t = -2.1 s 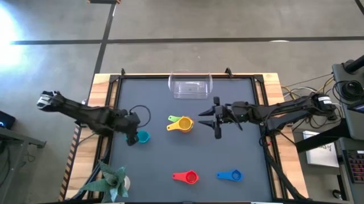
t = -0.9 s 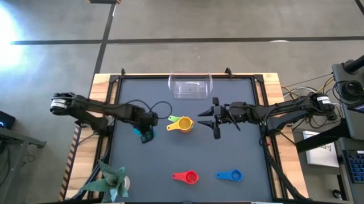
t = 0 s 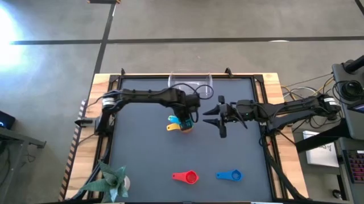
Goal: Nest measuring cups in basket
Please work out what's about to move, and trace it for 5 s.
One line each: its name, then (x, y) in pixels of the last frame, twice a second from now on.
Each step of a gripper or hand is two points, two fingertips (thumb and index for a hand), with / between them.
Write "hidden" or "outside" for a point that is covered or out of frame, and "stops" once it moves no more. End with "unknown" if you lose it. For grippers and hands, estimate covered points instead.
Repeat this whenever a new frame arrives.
red measuring cup: (187, 177) (187, 177) (187, 177) (187, 177) (187, 177) (187, 177) (187, 177) (185, 173) (180, 147) (179, 118) (179, 120)
robot's left gripper: (186, 118)/(186, 118) (183, 119)/(183, 120) (182, 116)/(184, 122) (178, 110)/(180, 116) (169, 121)/(170, 127) (167, 128)/(168, 135) (165, 138)/(165, 145) stops
robot's right gripper: (204, 120)/(204, 115) (204, 120)/(204, 115) (204, 120)/(204, 115) (204, 121)/(204, 116) (203, 128)/(203, 123) (198, 156)/(197, 151) (193, 172)/(193, 167) (194, 175)/(194, 172) (185, 136)/(185, 135) (185, 115)/(185, 115) (185, 116)/(186, 115)

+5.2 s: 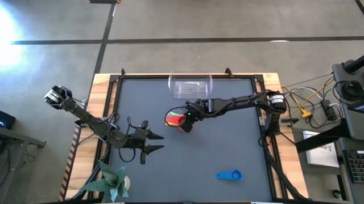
blue measuring cup: (230, 176) (230, 176) (230, 176) (230, 176) (224, 168) (207, 144) (187, 118) (179, 119) (180, 119) (181, 119) hidden
robot's left gripper: (164, 139)/(164, 146) (164, 139)/(164, 146) (164, 139)/(164, 146) (164, 139)/(164, 146) (164, 139)/(164, 146) (164, 139)/(164, 146) (164, 139)/(164, 146) (164, 139)/(164, 146) (165, 140)/(165, 146) (166, 133)/(167, 140) (176, 119)/(175, 129)
robot's right gripper: (185, 118)/(187, 115) (211, 143)/(212, 136) (236, 166)/(237, 160) (238, 176)/(239, 169) (237, 172)/(237, 172) (208, 140)/(208, 140) (193, 114)/(193, 114) (184, 117)/(184, 117) (188, 118)/(189, 116) (190, 113)/(192, 109) (203, 115)/(206, 110)

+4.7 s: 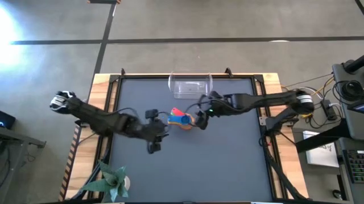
robot's left gripper: (168, 127)/(169, 134) (178, 117)/(177, 129) (180, 111)/(178, 123) (179, 108)/(177, 120) (175, 105)/(176, 118) (175, 106)/(177, 117) (181, 98)/(183, 108) (187, 99)/(188, 106) (182, 100)/(183, 107) (180, 104)/(180, 112) (177, 100)/(178, 108)
robot's right gripper: (196, 113)/(199, 108) (206, 115)/(208, 110) (206, 115)/(208, 109) (206, 115)/(208, 109) (196, 114)/(197, 111) (182, 117)/(182, 117) (187, 119)/(187, 119) (189, 123)/(189, 123) (189, 132)/(189, 132) (191, 128)/(191, 128) (186, 131)/(186, 131)

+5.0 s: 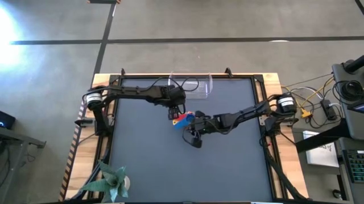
robot's left gripper: (177, 100)/(178, 108) (175, 103)/(176, 110) (176, 110)/(177, 117) (175, 109)/(176, 117) (170, 103)/(172, 111) (175, 108)/(177, 119) (180, 111)/(183, 123) (181, 113)/(183, 125) (180, 115)/(182, 126) (179, 117)/(180, 127) (179, 119)/(180, 124)
robot's right gripper: (186, 131)/(186, 131) (180, 128)/(180, 127) (179, 126)/(179, 126) (179, 127)/(179, 127) (183, 133)/(183, 133) (199, 123)/(199, 123) (205, 121)/(205, 121) stops

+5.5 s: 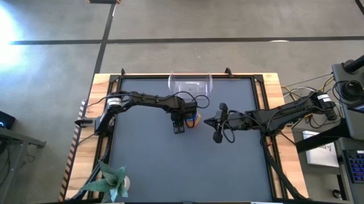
teal measuring cup: (187, 120) (186, 113) (186, 106) (186, 92) (188, 73) (190, 78) (188, 83) (187, 85) stops
red measuring cup: (187, 119) (186, 112) (185, 105) (185, 91) (187, 73) (189, 77) (188, 81) (186, 85) stops
blue measuring cup: (186, 118) (185, 112) (185, 105) (185, 91) (185, 72) (187, 76) (187, 81) (186, 84) stops
yellow measuring cup: (187, 120) (187, 114) (186, 107) (187, 93) (188, 74) (190, 79) (189, 84) (187, 87) stops
lime green measuring cup: (188, 121) (187, 114) (187, 107) (187, 93) (189, 74) (191, 79) (190, 84) (188, 87) stops
orange measuring cup: (188, 121) (188, 115) (187, 108) (188, 94) (189, 75) (191, 81) (190, 85) (188, 88) stops
human hand: outside outside outside outside (155, 203)/(161, 198) (156, 199)/(163, 192) (157, 198)/(163, 190) (158, 197)/(165, 189) (154, 200)/(160, 193) outside outside
robot's left gripper: (179, 120)/(179, 123) (179, 118)/(180, 121) (179, 112)/(179, 116) (176, 95)/(176, 99) (181, 79)/(181, 82) (185, 79)/(185, 82) (181, 84)/(181, 87) (180, 86)/(180, 90) (181, 82)/(181, 86) (179, 78)/(180, 82) (168, 87)/(168, 88)
robot's right gripper: (204, 121)/(204, 121) (205, 121)/(205, 121) (208, 117)/(208, 117) (211, 114)/(211, 114) (211, 113)/(211, 113) (211, 113)/(211, 113) (212, 112)/(212, 112) (212, 112)/(212, 112) (212, 113)/(212, 112) (213, 111)/(213, 111) (219, 108)/(219, 108)

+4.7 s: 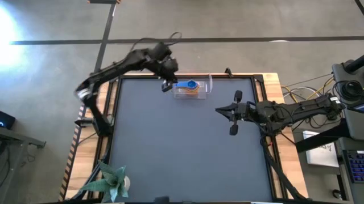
robot's left gripper: (178, 80)/(178, 82) (159, 94)/(159, 95) (137, 106)/(137, 107) (136, 111)/(136, 113) (140, 116)/(140, 116) (144, 120)/(144, 120) stops
robot's right gripper: (216, 110)/(216, 110) (224, 107)/(224, 107) (233, 110)/(233, 110) (231, 116)/(231, 116) (230, 118)/(230, 118) (229, 117)/(229, 117) (226, 120)/(226, 120) (227, 121)/(227, 121) (231, 125)/(231, 125) (231, 126)/(231, 126) (231, 128)/(231, 128)

